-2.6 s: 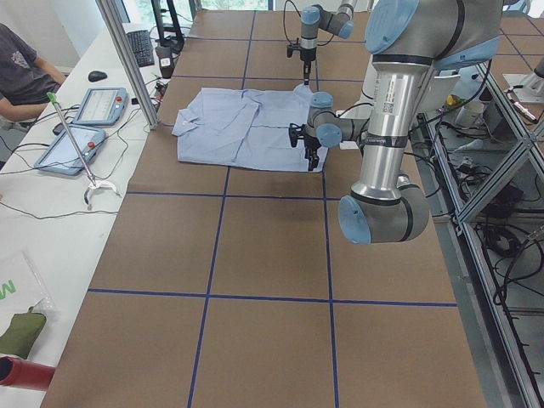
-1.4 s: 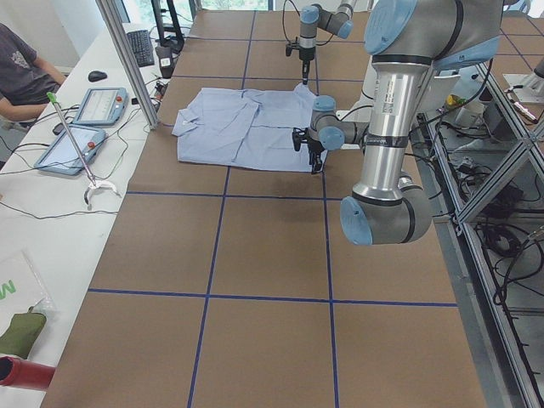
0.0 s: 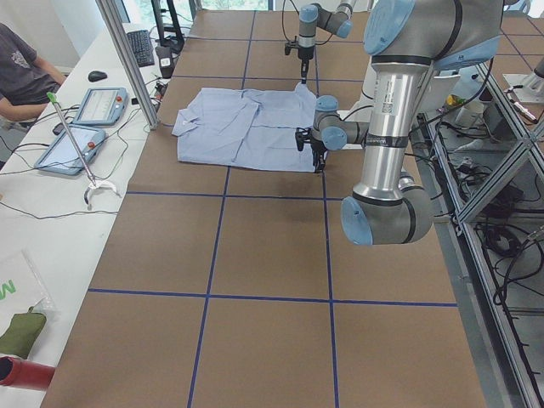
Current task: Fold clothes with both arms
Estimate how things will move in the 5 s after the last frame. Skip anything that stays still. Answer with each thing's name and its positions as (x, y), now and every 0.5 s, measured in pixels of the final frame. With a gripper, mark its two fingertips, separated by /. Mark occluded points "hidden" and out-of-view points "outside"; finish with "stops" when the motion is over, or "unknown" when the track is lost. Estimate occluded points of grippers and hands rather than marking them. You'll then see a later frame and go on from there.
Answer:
light blue shirt: (248, 129) (248, 129) (248, 129) (248, 129) (249, 128) (253, 126) (259, 126) (270, 128) (280, 129) (278, 132) (276, 134)
robot's left gripper: (317, 173)/(315, 166) (317, 173)/(316, 167) (317, 172)/(316, 168) (317, 171)/(316, 168) (318, 164)/(318, 164) (327, 146)/(327, 145) (335, 141)/(335, 140) (345, 136)/(345, 136) (360, 133)/(360, 132) (361, 133)/(360, 133) (336, 129)/(336, 129)
robot's right gripper: (304, 84)/(304, 84) (304, 84)/(304, 84) (303, 84)/(303, 84) (303, 84)/(303, 84) (303, 83)/(303, 83) (308, 79)/(308, 79) (314, 71)/(314, 71) (318, 65)/(318, 65) (327, 63)/(327, 63) (326, 63)/(326, 63) (308, 69)/(308, 68)

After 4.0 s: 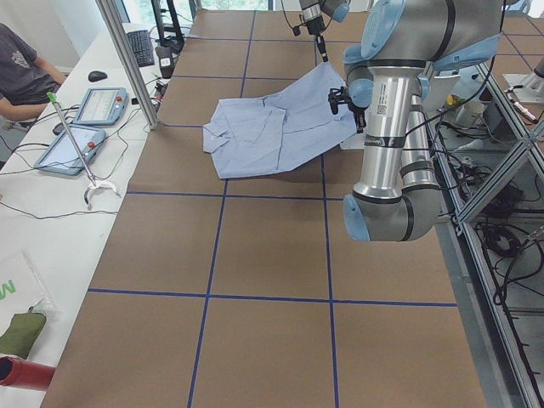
light blue shirt: (280, 129) (278, 132) (276, 134) (271, 135) (264, 136) (259, 136) (255, 136) (253, 136) stops
robot's left gripper: (360, 133)/(360, 133) (361, 133)/(361, 133) (338, 130)/(338, 130) (311, 133)/(311, 132) (281, 141)/(281, 140) (256, 150)/(256, 150) (246, 152)/(246, 152) (235, 160)/(235, 159) (225, 167)/(225, 167) stops
robot's right gripper: (326, 63)/(326, 63) (327, 63)/(327, 63) (309, 68)/(309, 68) (291, 74)/(291, 74) (265, 74)/(265, 74) (247, 76)/(247, 76) (238, 81)/(238, 81) (232, 82)/(232, 82) (228, 81)/(228, 81) stops

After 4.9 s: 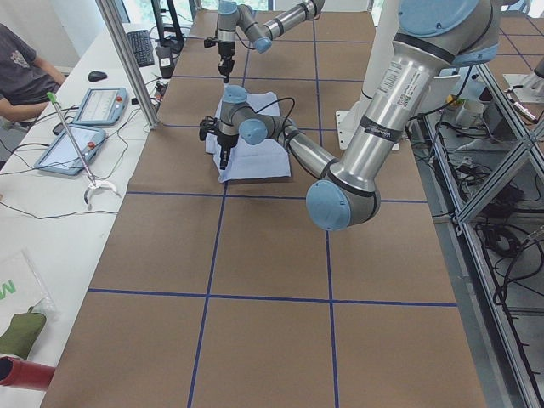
robot's left gripper: (223, 168)/(224, 166) (222, 172)/(224, 158) (221, 168)/(224, 153) (222, 163)/(224, 147) (222, 160)/(224, 144) (222, 158)/(224, 142) stops
robot's right gripper: (226, 83)/(227, 83) (225, 85)/(231, 81) (238, 92)/(244, 87) (254, 95)/(258, 89) (259, 96)/(263, 90) (262, 99)/(266, 93) (264, 99)/(266, 97) (266, 97)/(266, 97) (269, 96)/(269, 95) (270, 95)/(270, 95) (274, 93)/(274, 93)

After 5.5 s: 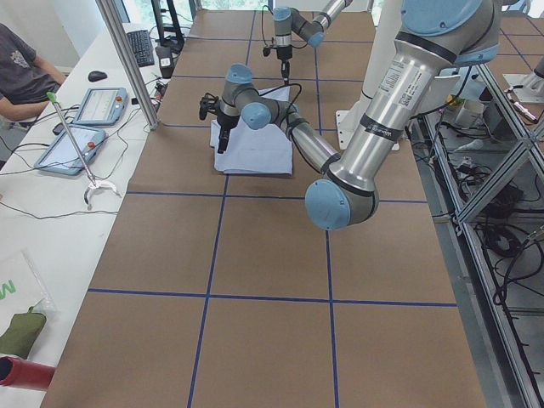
light blue shirt: (254, 135) (262, 129) (279, 116) (289, 109) stops
robot's left gripper: (220, 153)/(222, 136) (220, 153)/(222, 137) (220, 153)/(222, 136) (220, 152)/(222, 135) (225, 149)/(227, 132) (267, 142)/(265, 125) (307, 137)/(300, 121) (320, 143)/(310, 129) (319, 147)/(309, 134) (317, 149)/(308, 138) (316, 148)/(309, 140)
robot's right gripper: (287, 86)/(287, 86) (297, 83)/(297, 83) (317, 73)/(317, 73) (334, 65)/(334, 65) (329, 66)/(330, 63) (299, 57)/(304, 55) (282, 46)/(288, 46) (279, 45)/(285, 46) (279, 46)/(284, 47) stops

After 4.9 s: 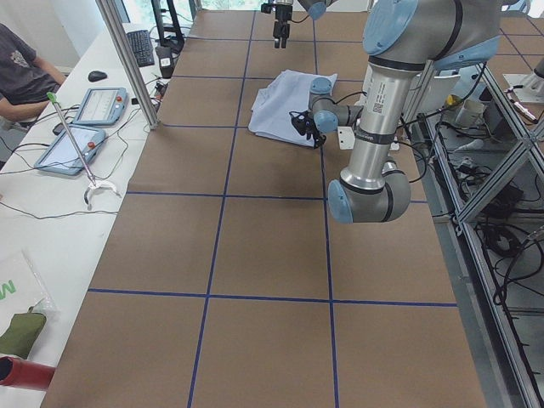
light blue shirt: (291, 109) (290, 108) (289, 108) (284, 109) (275, 111) (266, 113) (257, 116) (248, 117) stops
robot's left gripper: (316, 148)/(309, 140) (315, 148)/(310, 140) (312, 144)/(311, 144) (295, 141)/(294, 140) (256, 132)/(256, 132) (218, 129)/(218, 129) (196, 126)/(196, 126) (192, 123)/(192, 122) (193, 124)/(193, 109) (208, 131)/(209, 111) (212, 130)/(213, 109)
robot's right gripper: (277, 50)/(283, 49) (277, 50)/(283, 50) (277, 50)/(283, 50) (277, 50)/(283, 50) (276, 49)/(283, 49) (275, 48)/(281, 48) (274, 47)/(280, 47) (271, 48)/(278, 48) (259, 59)/(265, 57) (251, 76)/(256, 71) (252, 92)/(255, 85)

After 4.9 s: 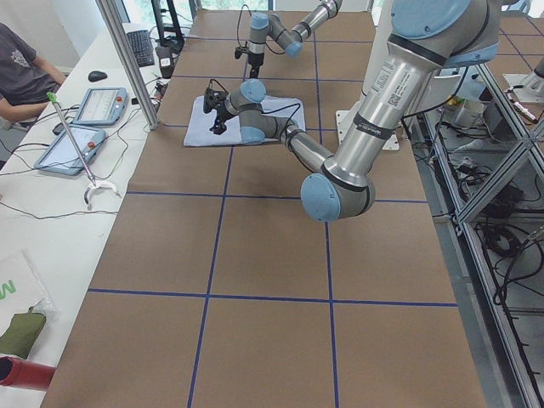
robot's left gripper: (212, 130)/(213, 109) (212, 130)/(213, 109) (212, 129)/(214, 109) (212, 129)/(214, 108) (212, 129)/(214, 109) (212, 130)/(214, 109) (212, 129)/(214, 109) (213, 128)/(214, 108) (217, 126)/(218, 105) (246, 124)/(244, 104) (281, 126)/(278, 107)
robot's right gripper: (252, 90)/(255, 84) (253, 97)/(254, 89) (252, 100)/(252, 93) (252, 100)/(251, 95) (251, 98)/(251, 97) (251, 98)/(251, 97) (252, 96)/(252, 96) (253, 92)/(253, 92) (252, 92)/(251, 88) (257, 85)/(256, 77) (262, 74)/(261, 68)

